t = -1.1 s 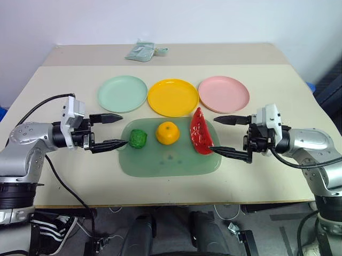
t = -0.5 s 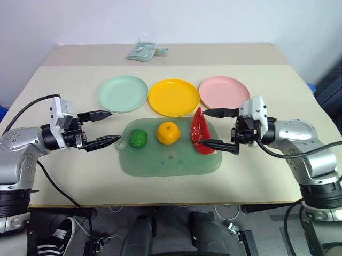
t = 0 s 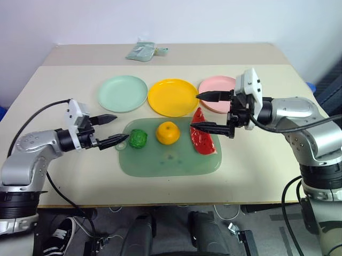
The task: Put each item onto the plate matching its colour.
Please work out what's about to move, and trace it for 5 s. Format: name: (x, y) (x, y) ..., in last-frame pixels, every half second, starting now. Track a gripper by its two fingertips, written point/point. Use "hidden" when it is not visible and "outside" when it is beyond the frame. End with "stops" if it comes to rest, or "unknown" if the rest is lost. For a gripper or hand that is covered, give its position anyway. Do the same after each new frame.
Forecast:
green bumpy fruit: (138, 139) (138, 139) (137, 129) (122, 90) (117, 89) (132, 95) (138, 97) stops
orange: (168, 133) (168, 133) (168, 133) (168, 133) (168, 133) (168, 133) (168, 133) (170, 132) (169, 105) (174, 95) (185, 100)
left gripper: (118, 117)/(129, 135) (131, 125)/(143, 145) (132, 127)/(143, 138) (116, 92)/(130, 97) (108, 90)/(125, 91) (129, 92)/(144, 103) (158, 108)/(167, 128) (170, 120)/(177, 140) (165, 99)/(179, 108) (161, 87)/(181, 89) (154, 89)/(168, 102)
right gripper: (196, 97)/(190, 125) (193, 99)/(187, 126) (196, 96)/(188, 123) (203, 79)/(191, 104) (200, 82)/(188, 106) (199, 84)/(188, 109) (201, 84)/(189, 109) (202, 84)/(189, 108) (205, 83)/(191, 106) (208, 85)/(193, 107) (211, 91)/(195, 109)

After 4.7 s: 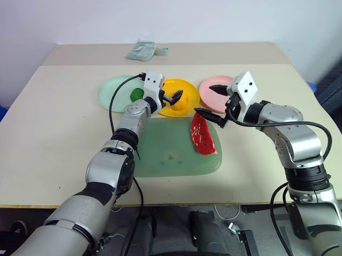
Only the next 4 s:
orange: (178, 100) (189, 100) stops
red watermelon slice: (201, 134) (201, 134) (201, 134) (202, 135) (203, 136) (216, 111) (223, 90) (219, 89) (220, 90)
left gripper: (162, 89)/(183, 90) (148, 90)/(159, 109) (137, 115)/(141, 142) (138, 113)/(142, 140) (139, 112)/(144, 139) (140, 98)/(150, 121) (144, 90)/(159, 110) (143, 93)/(159, 112) (130, 104)/(144, 125)
right gripper: (209, 87)/(194, 109) (212, 94)/(195, 110) (206, 104)/(197, 123) (202, 109)/(191, 130) (200, 117)/(195, 136) (213, 93)/(213, 112) (219, 77)/(221, 94) (225, 62)/(214, 72) (216, 93)/(205, 114)

